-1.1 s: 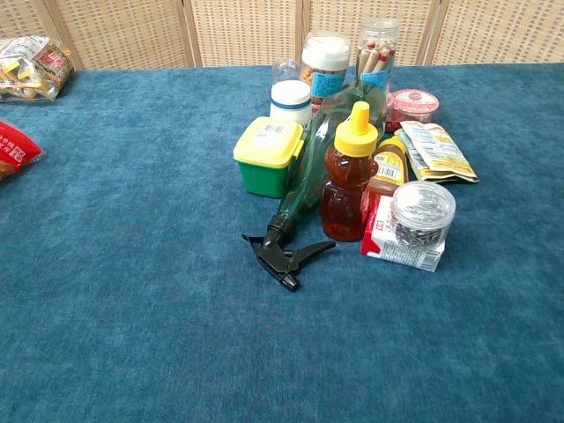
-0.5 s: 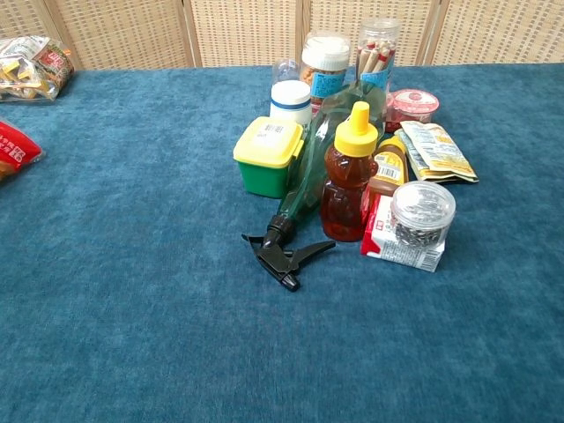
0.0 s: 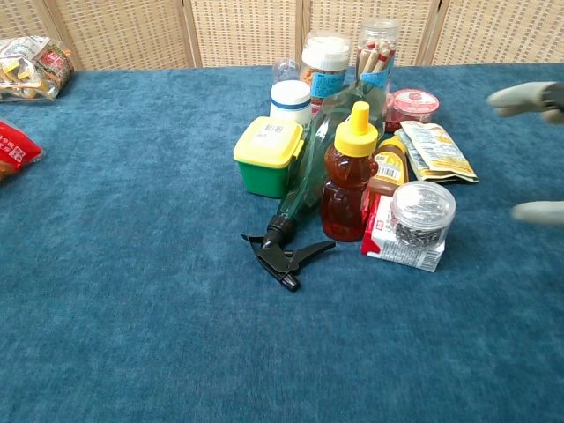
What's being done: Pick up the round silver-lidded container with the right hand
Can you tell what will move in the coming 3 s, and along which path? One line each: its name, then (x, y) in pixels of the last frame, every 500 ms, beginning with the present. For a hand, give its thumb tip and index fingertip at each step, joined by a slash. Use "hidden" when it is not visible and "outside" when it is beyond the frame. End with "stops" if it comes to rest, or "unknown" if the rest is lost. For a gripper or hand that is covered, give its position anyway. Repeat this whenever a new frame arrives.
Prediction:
round clear silver-lidded container: (422, 215) (422, 215) (422, 215) (422, 213) (420, 205) (431, 174) (482, 71)
right robot hand: (515, 212)/(490, 100) (437, 226)/(424, 123) (410, 236)/(402, 133) (404, 240)/(396, 132) (415, 232)/(399, 118) (425, 201)/(409, 98) (470, 100)/(461, 16)

